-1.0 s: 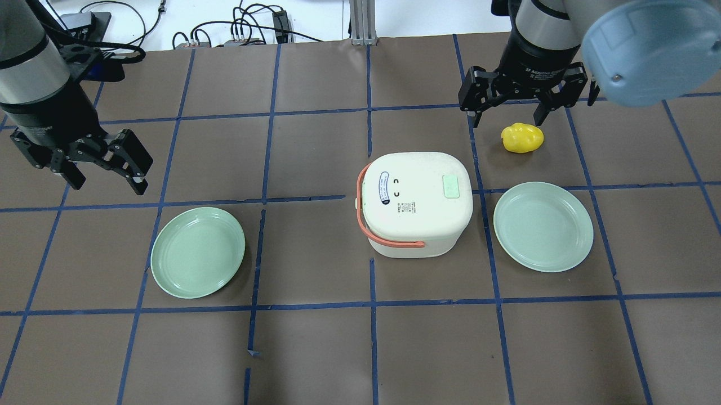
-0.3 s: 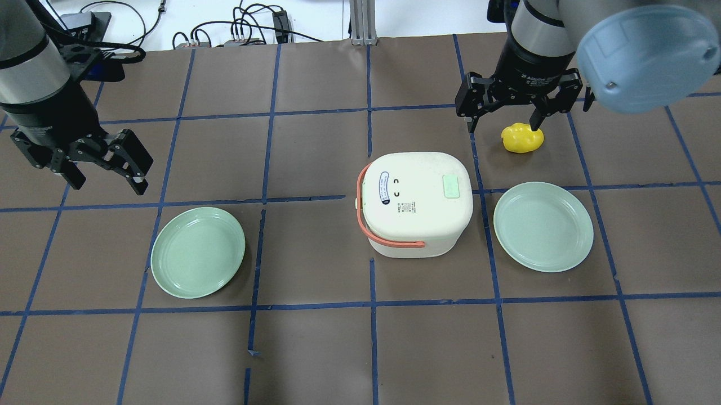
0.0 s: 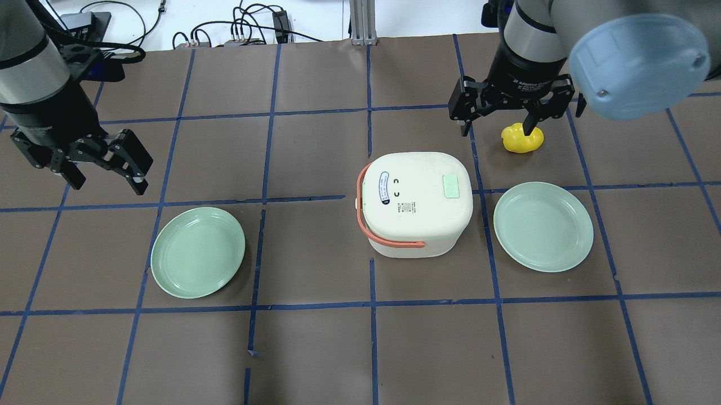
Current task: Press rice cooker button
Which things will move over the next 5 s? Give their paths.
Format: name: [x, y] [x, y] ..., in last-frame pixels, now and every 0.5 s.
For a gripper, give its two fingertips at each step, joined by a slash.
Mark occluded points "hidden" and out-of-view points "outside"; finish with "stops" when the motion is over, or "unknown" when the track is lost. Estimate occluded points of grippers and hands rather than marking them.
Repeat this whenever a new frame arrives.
robot's right gripper: [466, 131]/[523, 131] [453, 164]/[493, 166] [461, 174]/[466, 175] [454, 175]/[459, 175] [451, 179]/[456, 180] [451, 177]/[456, 177] [450, 171]/[456, 172] [450, 165]/[457, 166] [449, 164]/[456, 165] [448, 179]/[451, 179] [448, 186]/[449, 186]

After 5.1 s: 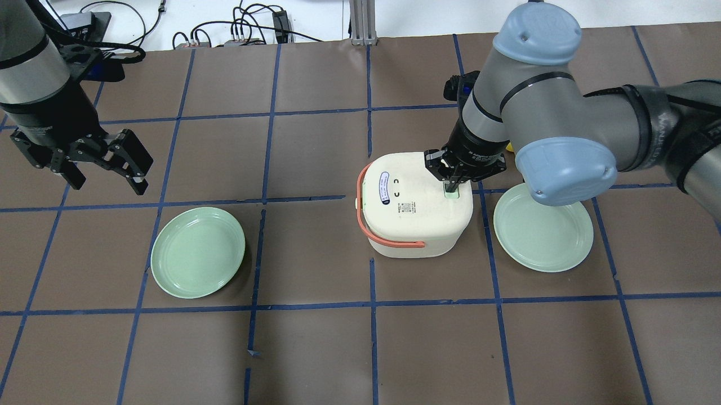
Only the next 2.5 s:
white rice cooker lid: [417, 195] [417, 193] [404, 179] [370, 168] stops
robot's right gripper: [448, 187]/[449, 187] [449, 183]/[452, 183] [466, 134]/[501, 135] [481, 122]/[540, 123] [476, 132]/[535, 134] [474, 136]/[532, 138]

